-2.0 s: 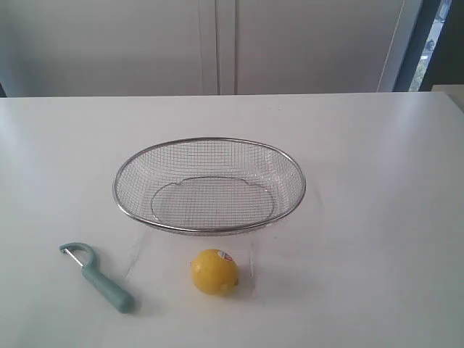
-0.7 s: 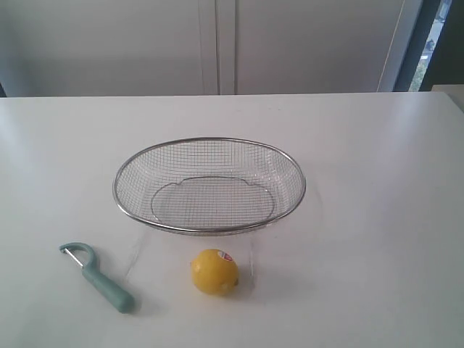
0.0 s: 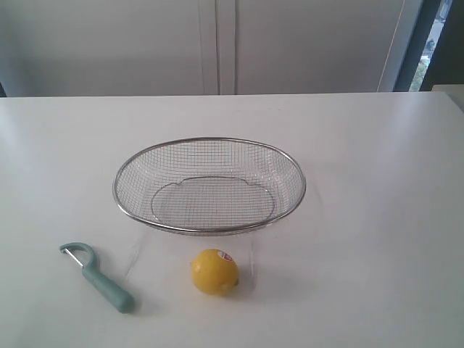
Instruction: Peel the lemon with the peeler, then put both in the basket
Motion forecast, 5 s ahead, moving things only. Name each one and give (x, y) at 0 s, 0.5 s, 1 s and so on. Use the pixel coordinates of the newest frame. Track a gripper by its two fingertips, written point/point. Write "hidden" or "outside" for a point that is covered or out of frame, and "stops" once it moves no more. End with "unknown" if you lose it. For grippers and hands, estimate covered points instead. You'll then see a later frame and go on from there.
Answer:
robot's right gripper: outside outside (463, 183)/(463, 183) (403, 177)/(403, 177) (330, 173)/(330, 173) (233, 171)/(233, 171) (141, 207)/(141, 207) (97, 255)/(109, 242) (76, 298)/(106, 261) (79, 300)/(109, 267) (90, 311)/(118, 277)

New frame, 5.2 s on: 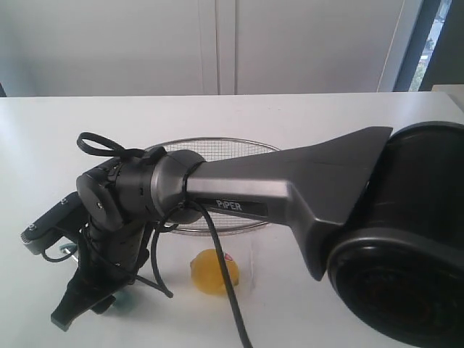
teal peeler: (98, 278) (97, 279) (71, 223) (93, 155) (166, 121) (238, 122) (306, 129) (373, 135) (378, 141) (376, 148) (373, 153)
robot's right gripper: (91, 309)/(117, 278) (99, 303)/(114, 286) (78, 251)/(94, 233) (100, 177)/(117, 160) (169, 140)/(186, 125) (264, 142)/(281, 128) (327, 156)/(346, 143) (372, 160)/(393, 149) (389, 164)/(409, 153) (376, 180)/(396, 170) (373, 178)/(392, 169)

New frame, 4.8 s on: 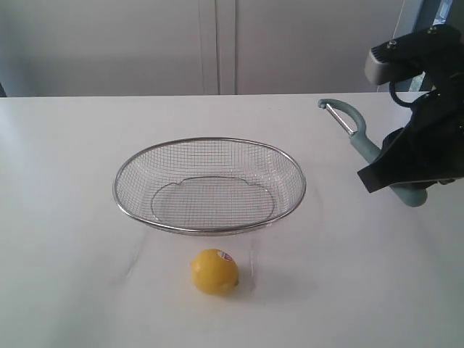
robot's left gripper: outside (19, 210)/(21, 210) (127, 225)/(128, 227) (214, 239)/(208, 302) (224, 246)/(214, 305) (228, 243)/(218, 303) (224, 240)/(211, 301) (223, 247)/(211, 307) (221, 244)/(210, 303) (221, 251)/(212, 309) (220, 257)/(212, 306)

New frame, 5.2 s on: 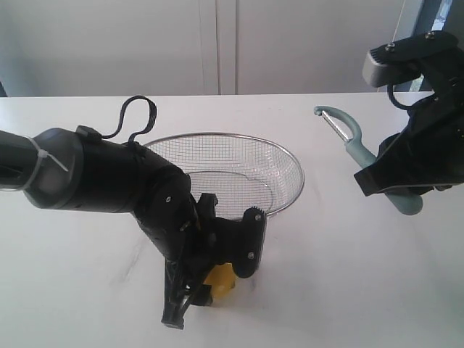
teal peeler: (370, 160) (370, 160) (365, 148) (358, 134) (351, 116) (351, 116) (350, 121) (328, 134) (266, 144) (243, 135) (253, 108)
yellow lemon: (212, 276) (218, 239) (178, 180) (133, 125) (85, 101) (128, 106) (163, 87) (157, 90) (177, 100) (192, 97) (190, 94)
robot's left gripper: (217, 260)/(209, 309) (218, 223)/(219, 276) (177, 157)/(190, 209) (133, 111)/(161, 161) (75, 98)/(114, 128) (129, 115)/(162, 142) (160, 85)/(179, 107) (167, 87)/(175, 127) (195, 91)/(204, 141) (203, 83)/(220, 133) (197, 79)/(216, 127)
robot's right gripper: (368, 185)/(387, 176) (367, 185)/(387, 177) (366, 182)/(385, 174) (354, 159)/(374, 152) (346, 142)/(366, 136) (346, 142)/(366, 136) (346, 146)/(366, 140) (321, 164)/(340, 161) (261, 167)/(277, 167) (235, 158)/(251, 158) (246, 128)/(263, 129)

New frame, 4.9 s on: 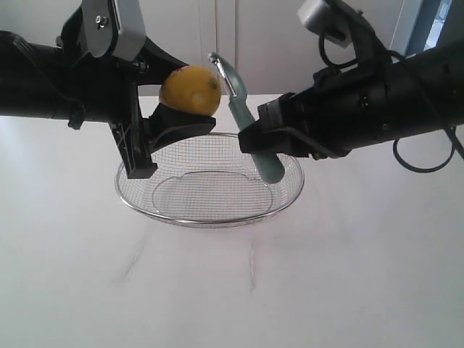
teal peeler: (247, 118) (278, 67) (263, 103) (229, 135) (246, 96) (288, 35) (271, 84) (242, 134) (235, 126) (253, 67) (347, 12)
robot's right gripper: (241, 143)/(257, 143) (270, 86)/(289, 86) (260, 129)/(277, 128) (217, 160)/(234, 157) (239, 131)/(258, 128) (291, 43)/(314, 39) (265, 126)/(285, 121) (237, 160)/(256, 153) (230, 152)/(249, 146) (244, 109)/(265, 102) outside

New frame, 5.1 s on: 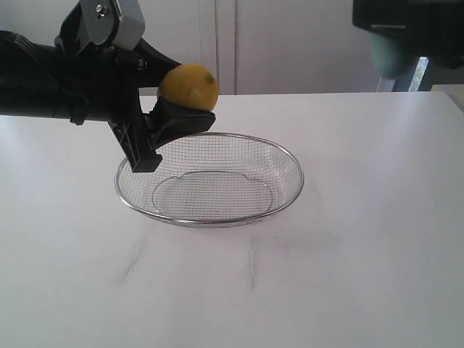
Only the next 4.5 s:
teal peeler: (368, 1) (312, 42) (271, 99) (271, 95) (262, 90) (263, 94) (257, 129) (253, 165) (251, 177) (249, 178)
yellow lemon: (188, 91) (188, 91) (188, 91) (168, 96) (170, 111) (177, 123) stops
robot's left gripper: (192, 80)/(215, 122) (192, 80)/(215, 122) (192, 80)/(215, 122) (163, 79)/(191, 116) (167, 100)/(193, 132) (172, 119)/(197, 149) (169, 117)/(195, 146) stops
robot's right gripper: (351, 12)/(378, 7) (282, 100)/(304, 93) (267, 131)/(288, 124) (272, 122)/(292, 113) (260, 123)/(280, 114) (266, 113)/(285, 106) (250, 155)/(265, 150) (251, 179)/(265, 172) (248, 197)/(261, 190) (246, 199)/(260, 192)

